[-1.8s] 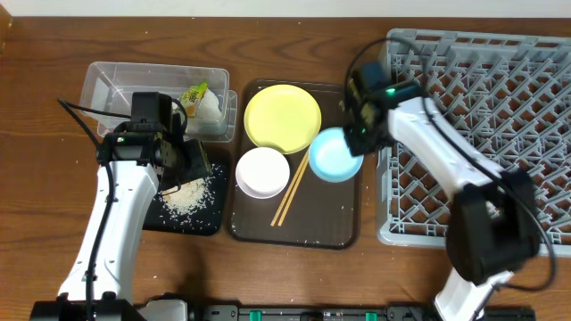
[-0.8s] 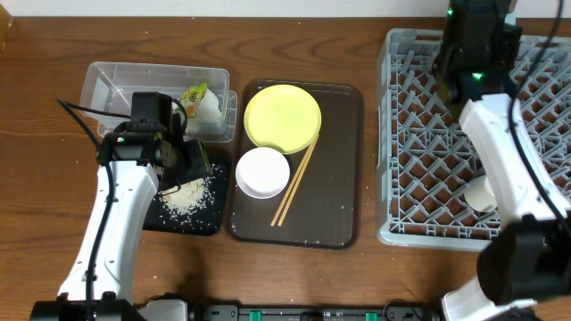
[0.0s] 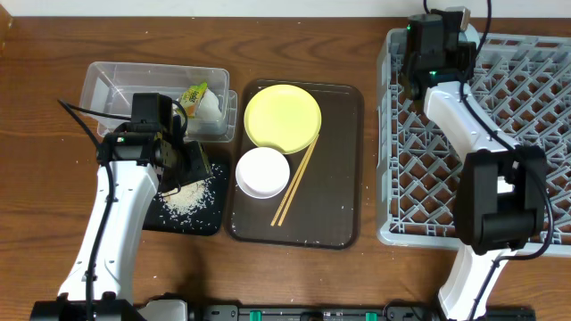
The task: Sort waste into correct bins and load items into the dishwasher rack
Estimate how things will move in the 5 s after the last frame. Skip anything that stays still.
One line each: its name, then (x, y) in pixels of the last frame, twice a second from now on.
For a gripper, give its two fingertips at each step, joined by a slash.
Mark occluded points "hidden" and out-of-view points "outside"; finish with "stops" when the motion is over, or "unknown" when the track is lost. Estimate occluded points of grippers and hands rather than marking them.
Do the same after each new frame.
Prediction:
light blue bowl: (455, 45) (435, 52) (419, 64) hidden hidden (417, 69) (417, 69) (417, 69) (417, 69) hidden (417, 69)
pale pink bowl: (262, 172) (262, 172) (262, 172) (262, 172) (262, 172) (262, 172) (268, 166) (274, 159) (281, 151) (358, 83) hidden
robot's left gripper: (186, 175)/(209, 167) (186, 175)/(210, 167) (185, 175)/(210, 167) (185, 175)/(210, 167) (185, 175)/(211, 167) (178, 177)/(204, 168) stops
robot's right gripper: (473, 50)/(473, 50) (447, 65)/(447, 65) (418, 91)/(434, 89) (417, 65)/(459, 65) (356, 88)/(395, 83) (291, 139)/(320, 127) (284, 169)/(296, 166) (290, 169)/(291, 169) (298, 157)/(298, 157) (428, 64)/(428, 64) (526, 55)/(526, 55)

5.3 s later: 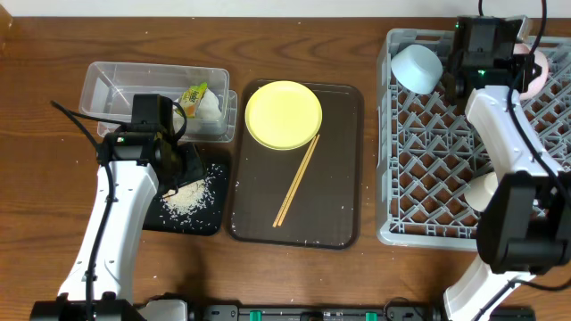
pale pink bowl: (528, 71) (518, 82) (502, 82) hidden hidden (456, 89) stops
wooden chopstick: (299, 180) (299, 180) (299, 180) (299, 180) (299, 180) (299, 180) (299, 180) (309, 186) (315, 190) (319, 193) (320, 194)
wooden chopstick: (294, 181) (294, 181) (294, 181) (294, 181) (294, 181) (294, 181) (294, 181) (302, 187) stops
robot's right gripper: (543, 71)/(543, 71) (532, 85)/(532, 85) (493, 91)/(498, 91) (456, 94)/(475, 95) (424, 93)/(465, 96) (334, 132)/(367, 128) (295, 173)/(326, 169) (296, 187)/(326, 184) (299, 188)/(331, 186) (304, 174)/(338, 173) (303, 172)/(337, 171)

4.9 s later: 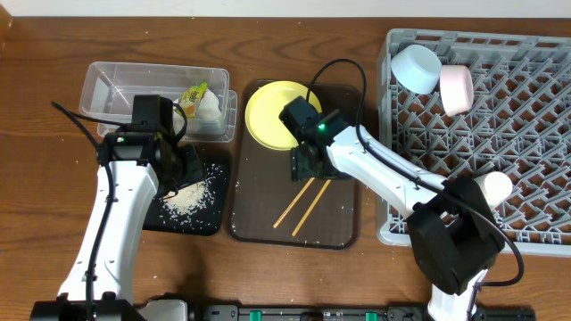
wooden chopstick: (320, 194) (320, 194) (320, 194) (323, 193) (335, 187) (360, 166) (395, 156) (401, 169) stops
robot's right gripper: (303, 172)/(337, 171) (302, 172)/(337, 171) (302, 175)/(336, 174) (313, 190)/(338, 191) (329, 191)/(332, 191) (357, 154)/(357, 154) (407, 144)/(407, 144) (396, 153)/(411, 154) (367, 127)/(388, 127) (307, 152)/(327, 147) (294, 184)/(313, 180)

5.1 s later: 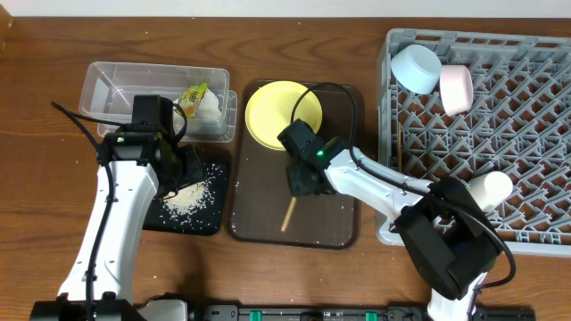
yellow plate: (284, 115) (284, 115) (284, 115) (284, 115) (284, 115) (284, 115) (287, 117) (293, 122) (297, 125) (299, 126) (308, 123)
wooden chopstick: (299, 184) (324, 187) (361, 169) (391, 154) (391, 164) stops
robot's right gripper: (299, 184)/(315, 181) (327, 183)/(327, 183) (360, 146)/(360, 146) (404, 144)/(404, 144) (393, 152)/(409, 152) (363, 94)/(384, 94) (310, 109)/(327, 108) (312, 133)/(320, 133) (317, 118)/(333, 118) (331, 133)/(347, 133) (340, 134)/(340, 134)

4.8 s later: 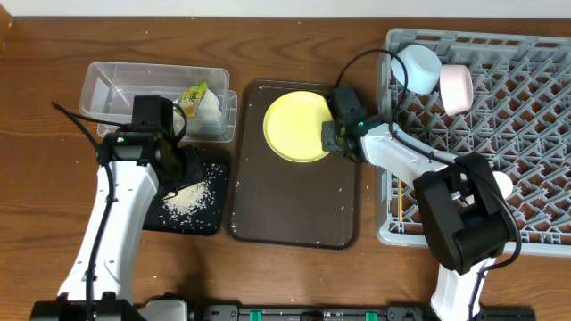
yellow plate: (302, 127) (318, 117) (378, 122) (425, 127) (416, 132) stops
robot's left gripper: (176, 182)/(202, 172) (176, 182)/(202, 172) (176, 182)/(202, 172) (176, 182)/(202, 172) (176, 182)/(202, 172) (176, 183)/(202, 173) (170, 179)/(207, 169) (165, 192)/(205, 183) (150, 196)/(197, 190) stops
robot's right gripper: (336, 136)/(339, 136) (359, 106)/(359, 106) (440, 89)/(440, 89) (473, 114)/(473, 114) (440, 105)/(440, 105) (391, 110)/(412, 106) (419, 100)/(467, 106) (448, 138)/(497, 151) (443, 177)/(493, 186) (435, 202)/(484, 212) (438, 191)/(488, 199)

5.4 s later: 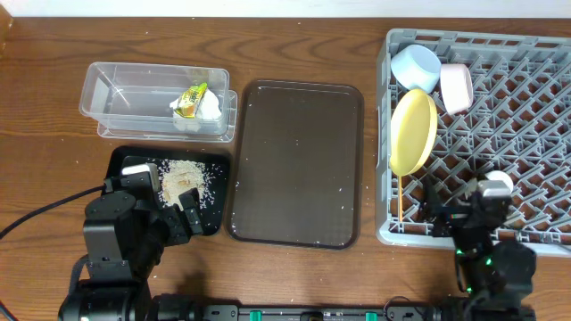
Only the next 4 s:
robot's left gripper: (150, 198)/(198, 191) (150, 198)/(198, 191) (150, 198)/(198, 191) (150, 198)/(198, 191) (150, 198)/(198, 191) (151, 197)/(197, 191) (151, 179)/(196, 175) (156, 184)/(200, 180) (156, 184)/(200, 180)
robot's right gripper: (425, 176)/(476, 174) (413, 184)/(461, 180) stops

